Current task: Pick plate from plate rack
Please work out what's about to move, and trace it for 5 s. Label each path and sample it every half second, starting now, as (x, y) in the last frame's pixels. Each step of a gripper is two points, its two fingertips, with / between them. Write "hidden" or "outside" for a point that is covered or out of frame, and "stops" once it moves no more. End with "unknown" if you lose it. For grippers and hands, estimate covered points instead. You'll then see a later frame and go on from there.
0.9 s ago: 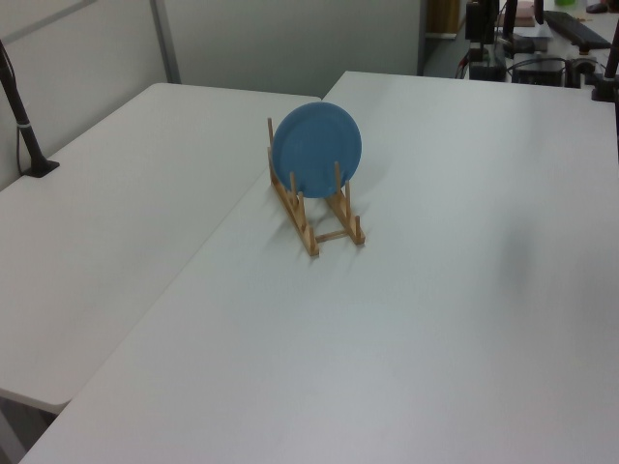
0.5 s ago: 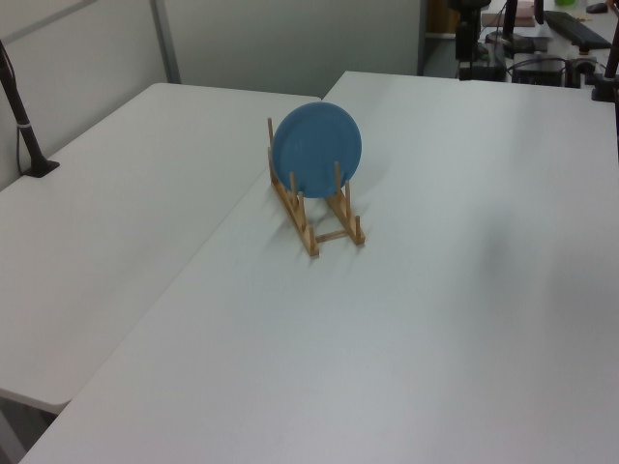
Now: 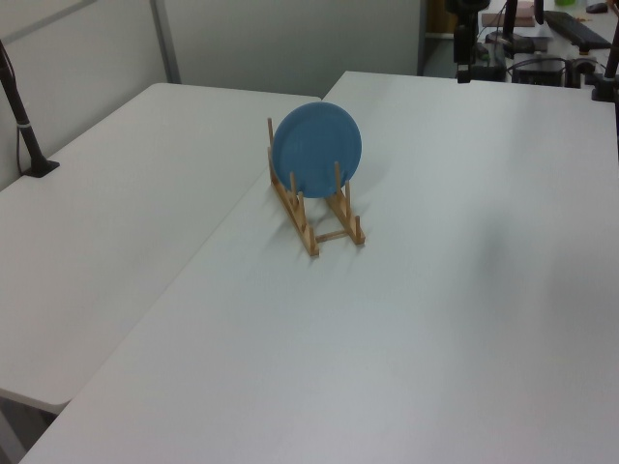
blue plate: (316, 150) (316, 150) (316, 150) (316, 150) (316, 150) (316, 150) (316, 150) (316, 150) (317, 149) (315, 148) (319, 136)
wooden plate rack: (312, 190) (312, 190) (312, 190) (312, 190) (312, 190) (312, 190) (312, 190) (312, 190) (312, 190) (306, 190) (294, 190)
gripper: (470, 65)/(464, 83) (459, 66)/(454, 84) (412, 73)/(405, 95) (361, 91)/(352, 108) (339, 107)/(333, 117) (335, 103)/(329, 114) (333, 98)/(326, 109) (332, 99)/(326, 110) (336, 100)/(330, 111) (335, 105)/(333, 109) (346, 99)/(345, 102)

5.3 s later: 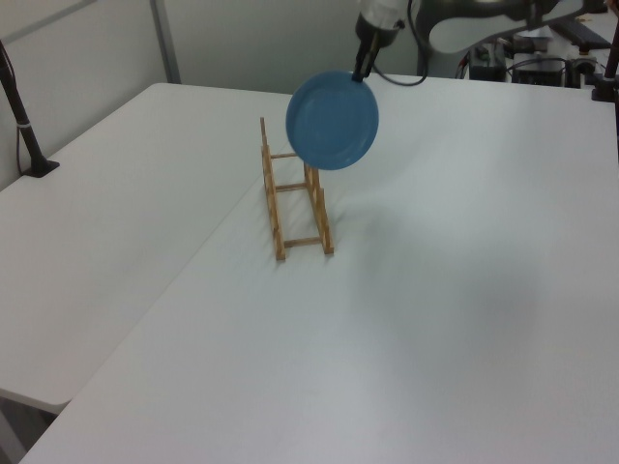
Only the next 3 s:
blue plate: (332, 121) (373, 136) (438, 185) (465, 236) (464, 251) stops
gripper: (360, 76)/(359, 78) (380, 91)/(380, 92) (435, 148)/(436, 149) (440, 209)/(441, 210) (433, 203)/(442, 212) (428, 130)/(430, 153) (461, 71)/(445, 93)

